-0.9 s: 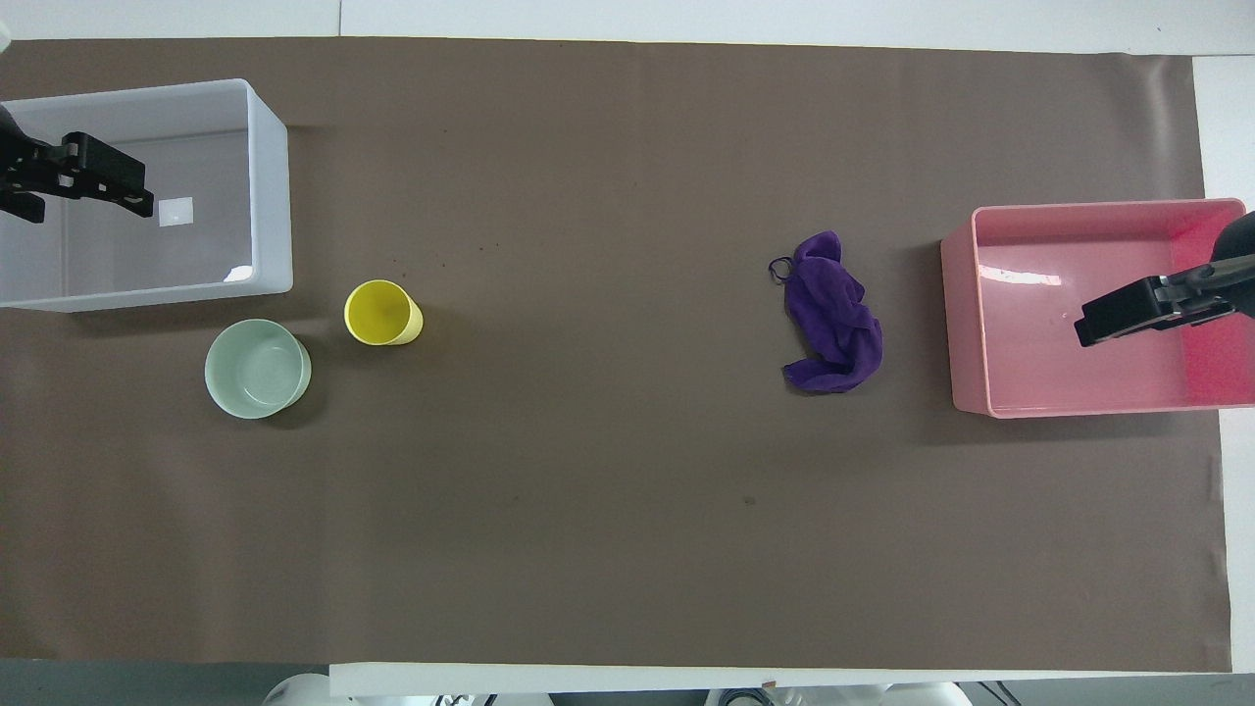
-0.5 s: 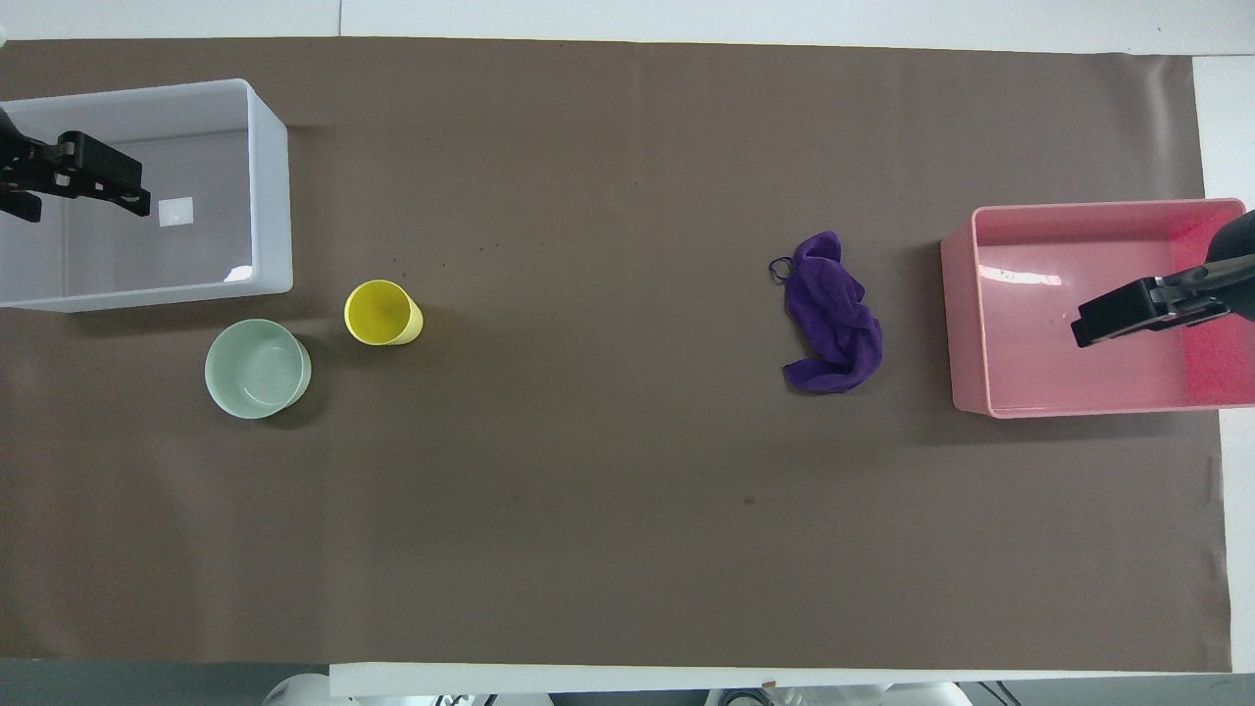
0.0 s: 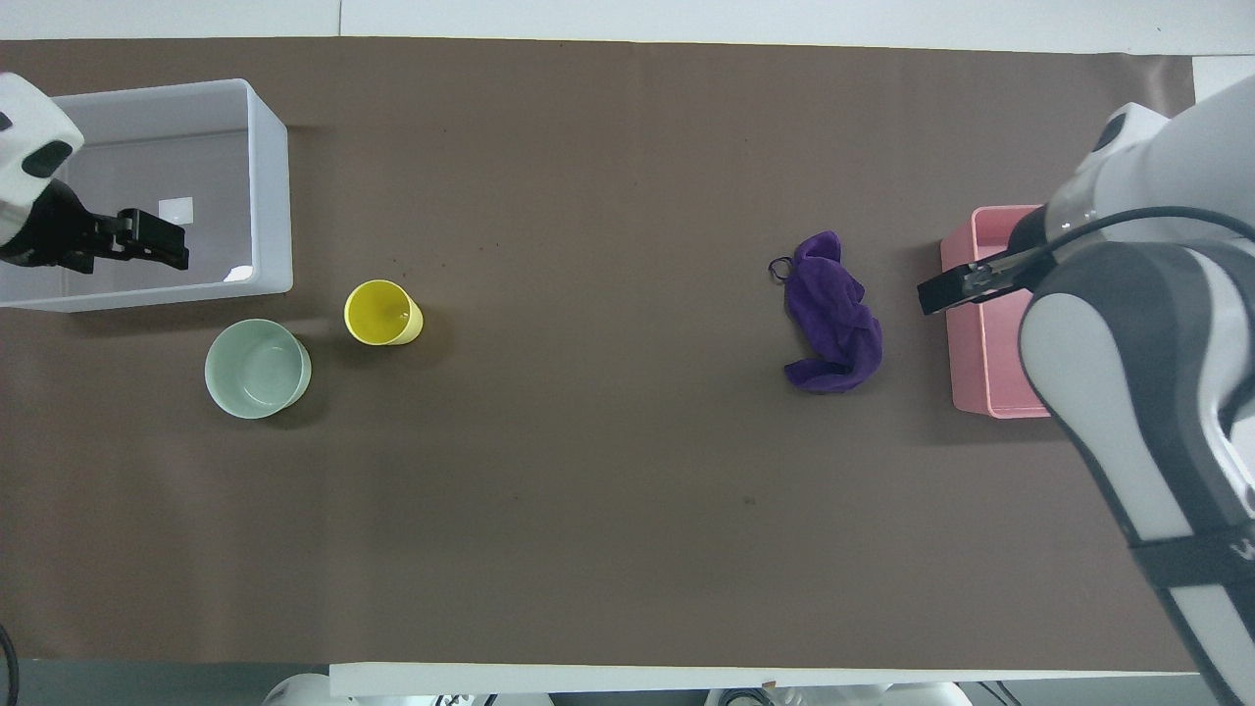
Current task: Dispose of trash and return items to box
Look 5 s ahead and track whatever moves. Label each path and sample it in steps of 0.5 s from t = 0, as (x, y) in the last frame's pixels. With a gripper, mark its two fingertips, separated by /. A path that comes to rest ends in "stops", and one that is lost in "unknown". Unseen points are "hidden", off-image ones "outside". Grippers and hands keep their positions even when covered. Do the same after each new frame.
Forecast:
pale green bowl: (257, 369) (257, 369) (257, 369) (260, 348) (209, 323) (150, 227) (174, 209) (186, 200) stops
yellow cup: (382, 314) (382, 314) (382, 314) (382, 314) (382, 314) (382, 314) (382, 314) (382, 314) (382, 314) (382, 314) (373, 286)
purple cloth: (831, 318) (831, 318) (831, 318) (866, 291) (1005, 271) (1096, 307) (1061, 333) (1043, 347) stops
robot's left gripper: (176, 255)/(87, 260) (238, 341)/(163, 346) (244, 344)/(192, 349) (216, 345)/(213, 345) (162, 342)/(159, 342) (79, 223)/(77, 224) (135, 202)/(133, 203) (120, 176)/(66, 193) (342, 258)/(265, 275) (369, 311)/(327, 322) (348, 304)/(346, 305)
robot's right gripper: (1012, 281)/(931, 303) (885, 302)/(821, 326) (864, 327)/(831, 339) (884, 308)/(877, 310) (1024, 284)/(1015, 286) (1138, 328)/(1130, 329) (1109, 352)/(1089, 356) (1139, 332)/(1063, 347) (1084, 310)/(1001, 326) (1146, 322)/(1051, 335) (1198, 329)/(1095, 344)

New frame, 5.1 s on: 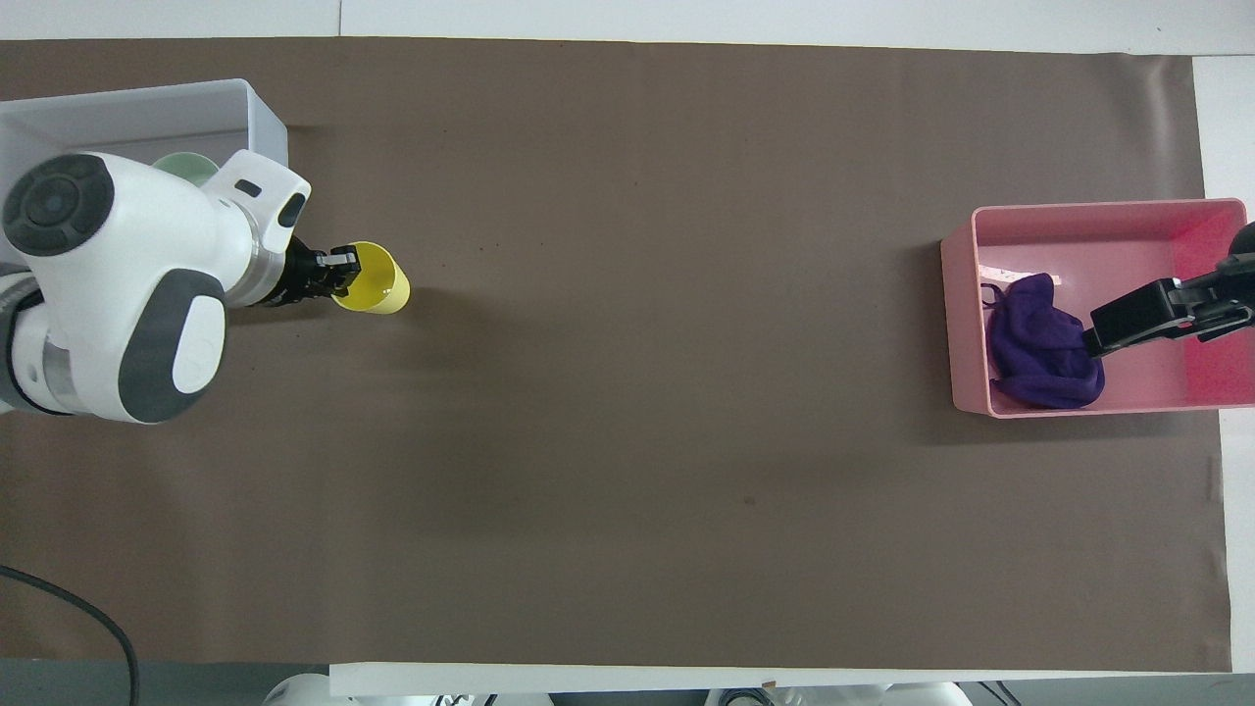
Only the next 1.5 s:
yellow cup: (371, 278) (197, 156) (170, 180) (169, 194)
robot's left gripper: (338, 285)/(335, 286) (163, 170)/(160, 172) (116, 195)/(113, 197) (151, 178)/(105, 202)

